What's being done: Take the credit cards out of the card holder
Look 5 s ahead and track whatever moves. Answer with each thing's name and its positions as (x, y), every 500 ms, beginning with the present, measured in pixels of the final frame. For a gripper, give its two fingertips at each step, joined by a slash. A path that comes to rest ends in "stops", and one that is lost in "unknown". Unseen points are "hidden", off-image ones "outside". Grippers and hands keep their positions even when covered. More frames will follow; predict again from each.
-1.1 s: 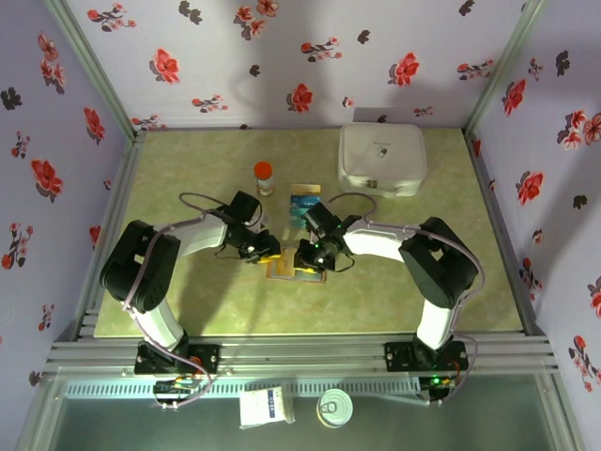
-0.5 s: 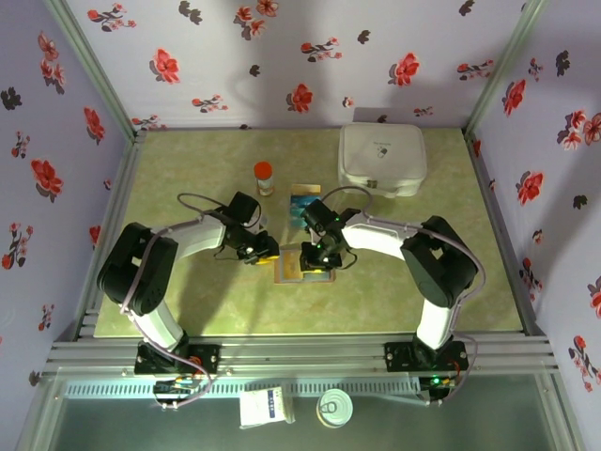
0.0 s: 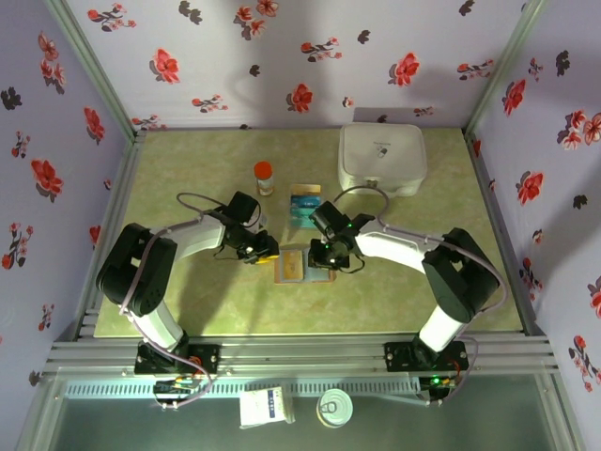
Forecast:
robot's left gripper: (270, 256)/(277, 253) (270, 255)/(276, 253) (270, 254)/(276, 251) (273, 254)/(275, 253) (278, 260)/(279, 260) (281, 263)/(281, 263) stops
robot's right gripper: (311, 263)/(318, 264) (313, 254)/(321, 254) (314, 262)/(322, 263) (300, 260)/(306, 262) (296, 263)/(301, 265) (293, 260)/(297, 262) (296, 261)/(301, 263) (300, 259)/(306, 261) (300, 262)/(305, 264) (297, 260)/(301, 261) (299, 261)/(300, 261)

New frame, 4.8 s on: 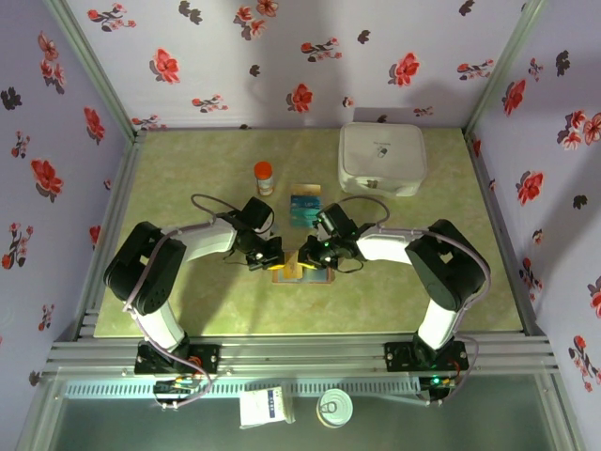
yellow credit card: (293, 265) (300, 264) (305, 264) (309, 261) (313, 248) (318, 213) (310, 184) (308, 188) stops
robot's left gripper: (283, 263)/(283, 263) (282, 263)/(282, 263) (281, 263)/(281, 263) (285, 263)/(285, 263) (279, 259)/(279, 259) (268, 253)/(271, 252) (247, 253)/(253, 249) (240, 252)/(249, 247) (213, 246)/(240, 233) (167, 220)/(200, 209) (152, 218)/(185, 210)
robot's right gripper: (297, 260)/(300, 261) (305, 259)/(306, 259) (315, 258)/(316, 259) (312, 258)/(312, 258) (316, 238)/(316, 238) (321, 207)/(321, 207) (309, 178)/(310, 177) (309, 185)/(309, 182) (316, 192)/(327, 168) (353, 207)/(380, 189) (402, 215)/(435, 218)

